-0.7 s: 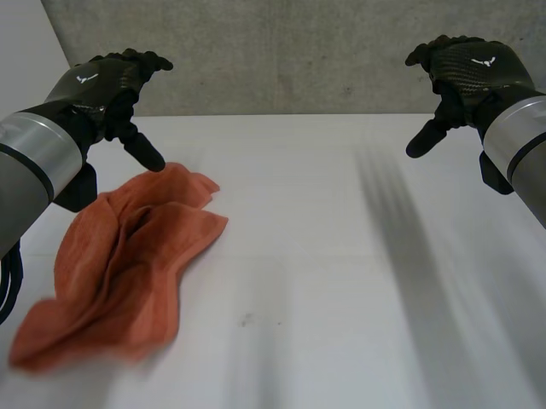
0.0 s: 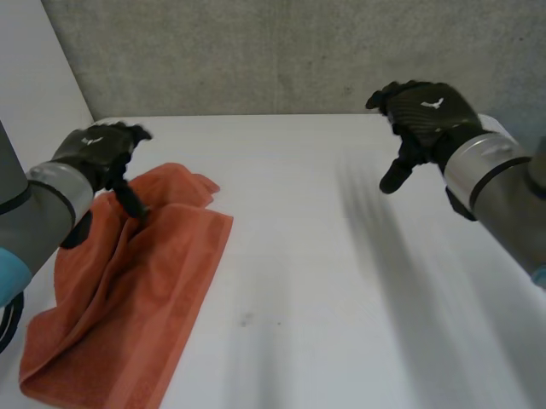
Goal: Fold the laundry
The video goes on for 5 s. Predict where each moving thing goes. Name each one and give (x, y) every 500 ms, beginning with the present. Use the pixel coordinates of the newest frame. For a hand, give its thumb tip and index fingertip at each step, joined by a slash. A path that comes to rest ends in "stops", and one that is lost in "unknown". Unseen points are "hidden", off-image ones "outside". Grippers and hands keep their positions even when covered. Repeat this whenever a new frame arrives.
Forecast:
orange towel: (123, 288) (123, 288) (156, 284) (212, 297) (235, 307) (235, 307) (254, 284) (267, 278) stops
left hand: (140, 214)/(150, 137) (100, 230)/(111, 194) (177, 231)/(192, 208) (256, 245)/(285, 186) (191, 307)/(225, 228) (136, 346)/(169, 269) (137, 353)/(171, 275) (189, 382)/(229, 302) (217, 397)/(255, 317) (235, 406)/(269, 328) (240, 402)/(271, 326)
right hand: (385, 189)/(368, 106) (357, 231)/(334, 156) (368, 217)/(347, 141) (404, 198)/(385, 122) (382, 268)/(346, 192) (333, 331)/(285, 273) (327, 257)/(301, 220) (338, 225)/(322, 195) (342, 230)/(326, 201) (345, 238)/(328, 209) (344, 240)/(327, 211)

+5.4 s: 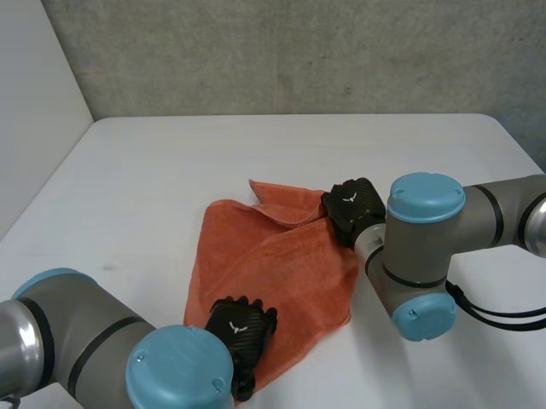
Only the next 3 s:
orange towel: (269, 278) (270, 271) (272, 263) (295, 249) (318, 236) (324, 228) (321, 229)
left hand: (243, 398)/(273, 324) (238, 373)/(260, 318) (234, 348)/(247, 313) (222, 303)/(235, 273) (210, 258)/(222, 233) (199, 226)/(210, 203) (191, 226)/(202, 203)
right hand: (343, 242)/(326, 212) (344, 240)/(326, 210) (345, 239)/(327, 209) (359, 219)/(340, 191) (372, 200)/(353, 173) (391, 160)/(375, 100) (363, 214)/(353, 172)

